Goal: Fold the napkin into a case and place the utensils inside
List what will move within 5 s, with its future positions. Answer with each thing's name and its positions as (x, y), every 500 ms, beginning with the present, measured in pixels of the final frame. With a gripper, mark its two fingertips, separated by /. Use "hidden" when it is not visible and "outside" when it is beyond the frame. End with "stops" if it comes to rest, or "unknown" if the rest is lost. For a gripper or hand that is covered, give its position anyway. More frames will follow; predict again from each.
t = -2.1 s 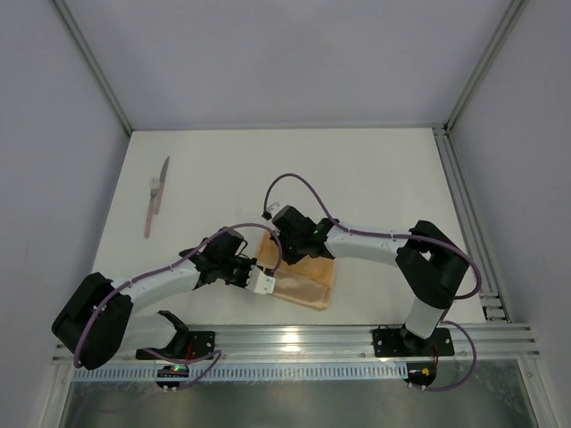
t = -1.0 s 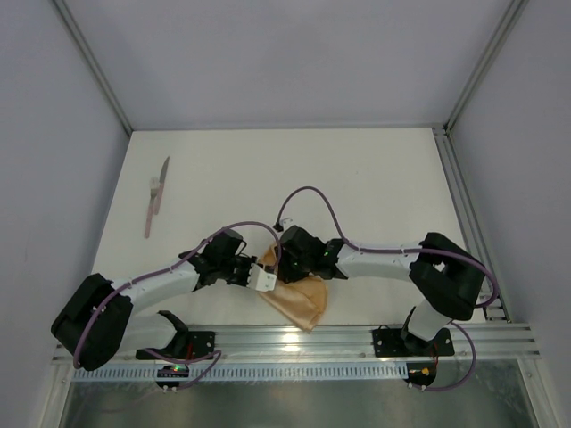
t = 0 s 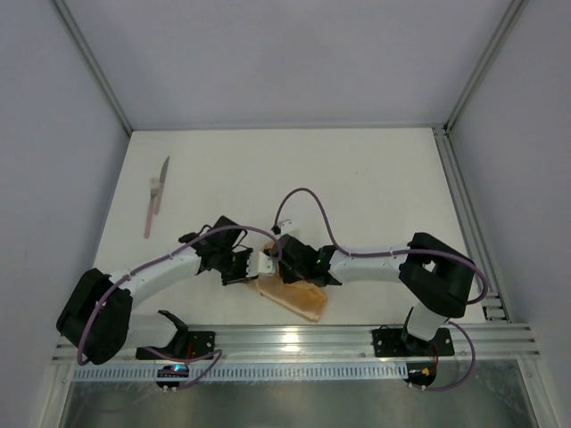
robot's left gripper: (247, 277)/(247, 281) (240, 255)/(241, 257) (243, 270)/(245, 271) (251, 273)/(253, 273) (258, 265)/(259, 265) (261, 260)/(262, 260) (262, 257)/(263, 257) (262, 257)/(264, 257) (255, 246)/(265, 247) (261, 235)/(275, 240) (265, 240)/(268, 242)
robot's right gripper: (281, 274)/(283, 273) (281, 272)/(283, 271) (282, 271)/(283, 271) (281, 271)/(283, 270) (285, 269)/(291, 267) (272, 280)/(280, 274) (269, 286)/(277, 279) (267, 286)/(274, 279) stops

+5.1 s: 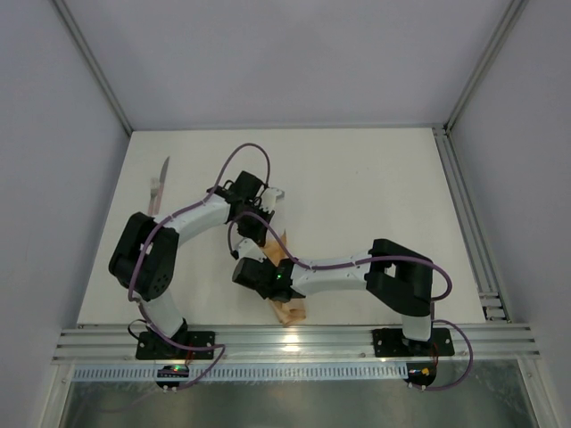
robot's right gripper: (264, 284)/(272, 277) (263, 284)/(274, 274) (264, 284)/(275, 275) (264, 283)/(276, 275) (266, 284)/(278, 274) (263, 278)/(275, 266) (288, 236)/(303, 231) (286, 241)/(298, 239) (285, 237)/(286, 237) (278, 244)/(285, 243) (285, 244)/(296, 241)

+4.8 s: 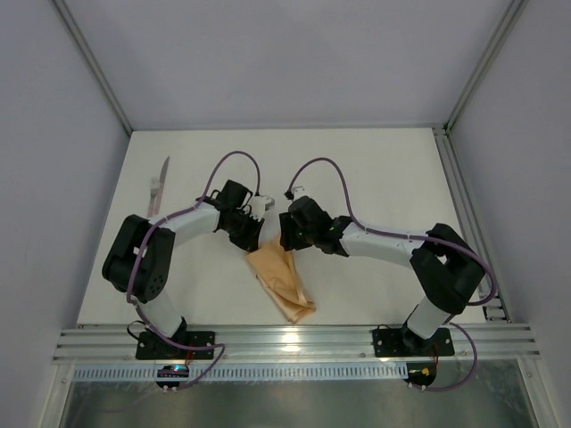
robot's right gripper: (282, 242)/(293, 239) (289, 242)/(290, 242) (277, 247)/(277, 247) (267, 255)/(267, 255) (264, 260)/(264, 260) (264, 267)/(264, 267) (264, 266)/(264, 266) (264, 265)/(264, 265) (262, 268)/(271, 262) (283, 296)/(292, 289) (293, 310)/(294, 308)

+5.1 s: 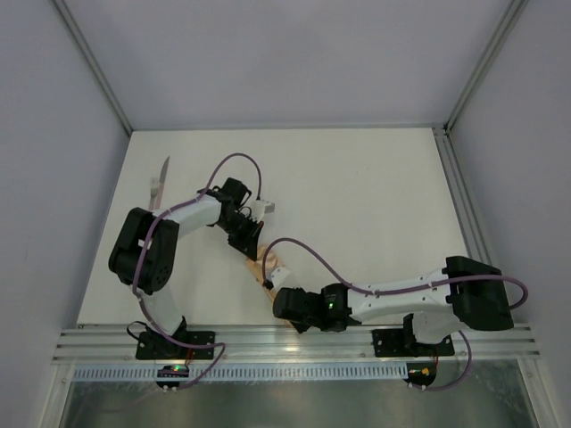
orange napkin: (283, 284) (283, 284) (282, 285) (281, 286) (280, 286) (279, 286) (278, 286) (278, 277) (285, 254) stops
robot's left gripper: (256, 259)/(256, 259) (256, 259)/(256, 259) (255, 259)/(255, 259) (253, 260)/(253, 260) (250, 263)/(250, 263) (250, 263)/(250, 263) (250, 263)/(250, 263) (249, 261)/(249, 261) (253, 249)/(253, 249) stops
robot's right gripper: (292, 317)/(293, 316) (294, 322)/(296, 320) (285, 306)/(294, 297) (305, 304)/(307, 302) (305, 296)/(315, 292) (298, 300)/(314, 296) (293, 299)/(302, 297) (298, 277)/(298, 277) (306, 236)/(314, 230) (270, 247)/(276, 230) (254, 254)/(257, 237)

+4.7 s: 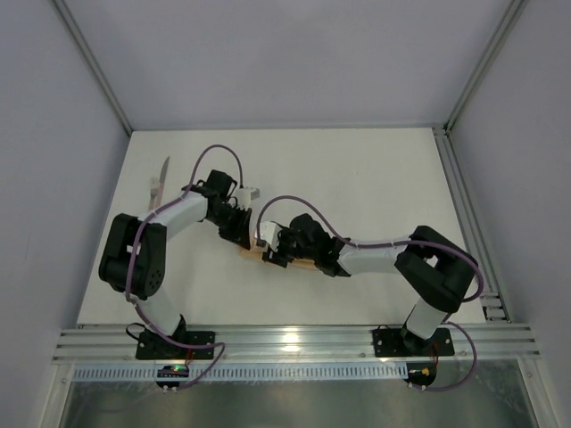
orange napkin: (285, 251) (285, 251) (285, 251) (287, 250) (289, 249) (292, 249) (296, 249) (298, 248) stops
robot's left gripper: (250, 247)/(250, 247) (250, 248)/(250, 248) (250, 248)/(250, 248) (248, 246)/(252, 248) (240, 226)/(247, 230) (244, 246)/(241, 257) (257, 245)/(249, 257) (257, 243)/(253, 248) (257, 242)/(257, 242) stops
robot's right gripper: (264, 255)/(267, 238) (251, 258)/(253, 242) (252, 256)/(254, 246) (254, 249)/(254, 249) (260, 242)/(260, 242) (264, 240)/(264, 240) (265, 235)/(265, 235) (267, 234)/(267, 234) (278, 229)/(278, 229) (279, 239)/(279, 239) (277, 237)/(277, 237)

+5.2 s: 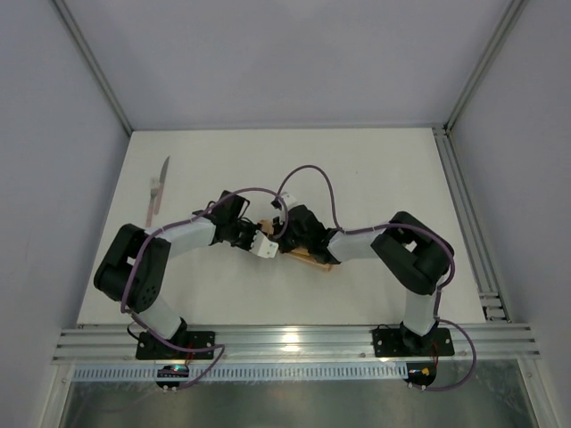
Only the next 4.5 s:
orange napkin: (300, 245) (299, 248) (299, 248) (299, 249) (299, 249) (296, 249) (294, 250) (295, 253) (299, 258) (299, 260)
robot's right gripper: (271, 241)/(271, 241) (269, 241)/(269, 241) (269, 240)/(269, 240) (269, 240)/(269, 240) (269, 241)/(269, 241) (265, 239)/(265, 239) (263, 240)/(263, 240) (263, 247)/(267, 246) (269, 253)/(275, 250) (275, 249)/(281, 247)

